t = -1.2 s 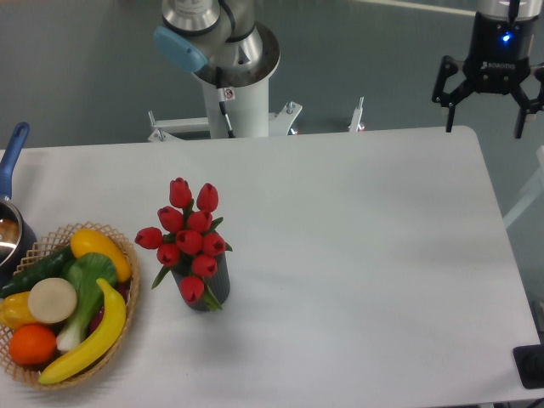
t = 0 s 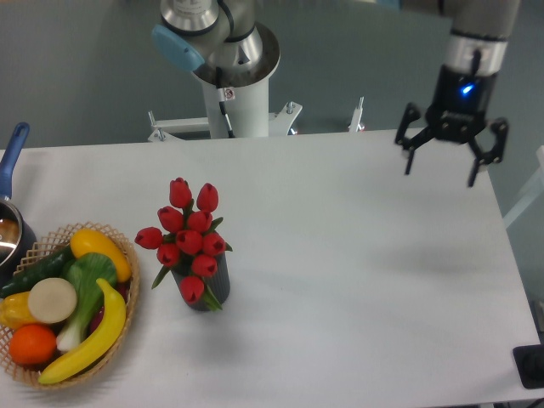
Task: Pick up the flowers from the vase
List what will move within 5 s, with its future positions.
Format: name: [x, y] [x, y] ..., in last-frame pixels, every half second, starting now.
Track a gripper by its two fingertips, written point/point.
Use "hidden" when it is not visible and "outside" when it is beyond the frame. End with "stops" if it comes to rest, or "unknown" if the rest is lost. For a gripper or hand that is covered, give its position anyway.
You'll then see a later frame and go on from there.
red tulip bouquet: [188, 239] [188, 239] [188, 239] [188, 239] [188, 239] [188, 239] [188, 239] [178, 237] [176, 240] [177, 241] [188, 226]
gripper: [463, 186]/[406, 175] [379, 224]/[329, 202] [322, 235]/[278, 206] [260, 233]/[222, 199] [225, 239]/[192, 202] [212, 256]/[182, 217] [208, 260]/[177, 220] [199, 262]/[173, 227] [187, 257]/[177, 243] [191, 252]/[184, 243] [198, 240]/[190, 231]

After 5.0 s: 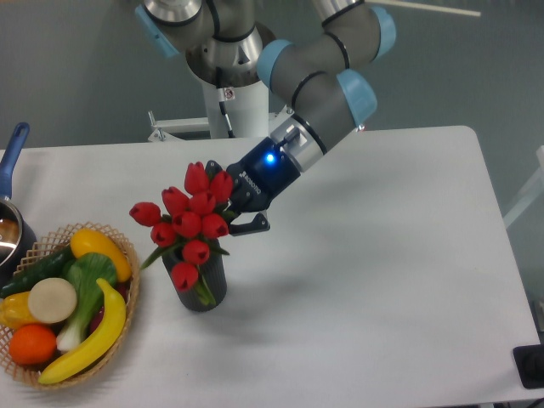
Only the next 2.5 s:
red tulip bouquet: [188, 226] [180, 190] [164, 149] [179, 110] [358, 108] [455, 128]
gripper: [198, 240]/[190, 231] [192, 211]/[183, 201] [174, 174]/[164, 163] [184, 142]/[172, 131] [370, 139]/[355, 132] [449, 156]/[434, 151]

